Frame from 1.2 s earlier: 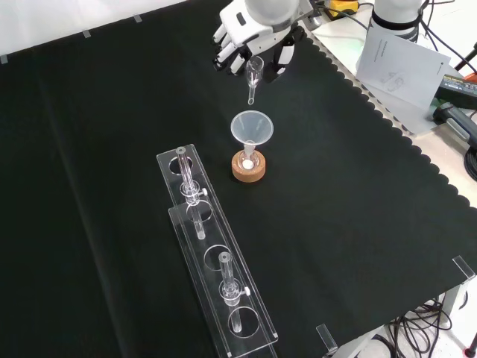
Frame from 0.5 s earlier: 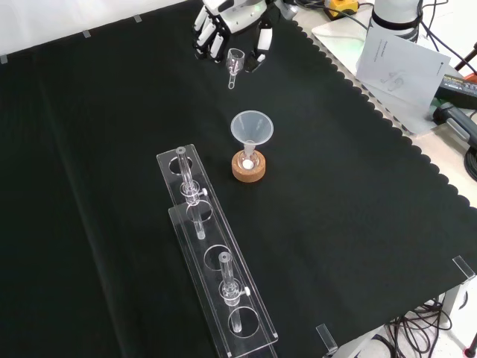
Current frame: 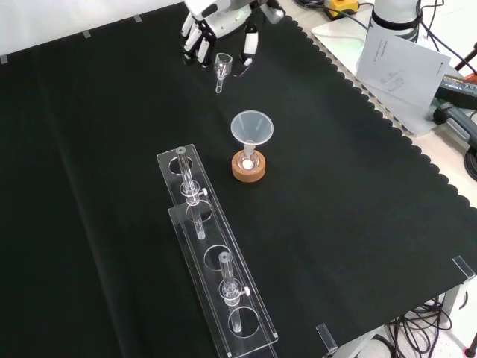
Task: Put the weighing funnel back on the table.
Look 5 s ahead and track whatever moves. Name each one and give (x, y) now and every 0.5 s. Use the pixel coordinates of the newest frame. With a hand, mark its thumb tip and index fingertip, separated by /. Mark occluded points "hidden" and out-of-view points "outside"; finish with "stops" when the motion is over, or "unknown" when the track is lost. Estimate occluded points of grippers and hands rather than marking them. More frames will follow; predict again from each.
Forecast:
clear glass weighing funnel: (222, 69) (210, 78) (198, 97) (189, 118) (186, 133) (186, 145) (186, 151) (186, 154) (186, 156) (184, 158) (183, 160)
white five-fingered robot hand: (236, 74)/(208, 67) (223, 81)/(195, 75) (212, 100)/(183, 96) (203, 119)/(174, 118) (200, 133)/(171, 133) (198, 145)/(169, 146) (199, 152)/(169, 153) (199, 155)/(170, 156) (199, 156)/(170, 158) (202, 155)/(163, 159) (208, 146)/(160, 151)

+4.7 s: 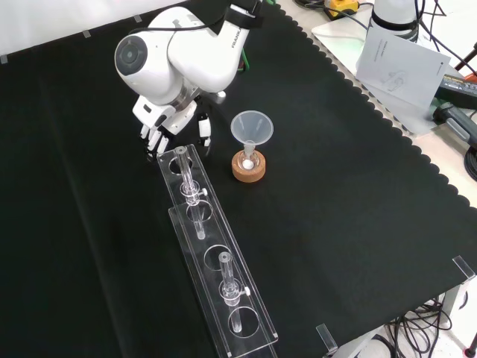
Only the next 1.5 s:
white five-fingered robot hand: (204, 154)/(160, 159) (211, 140)/(160, 145) (216, 119)/(161, 121) (219, 103)/(162, 102)

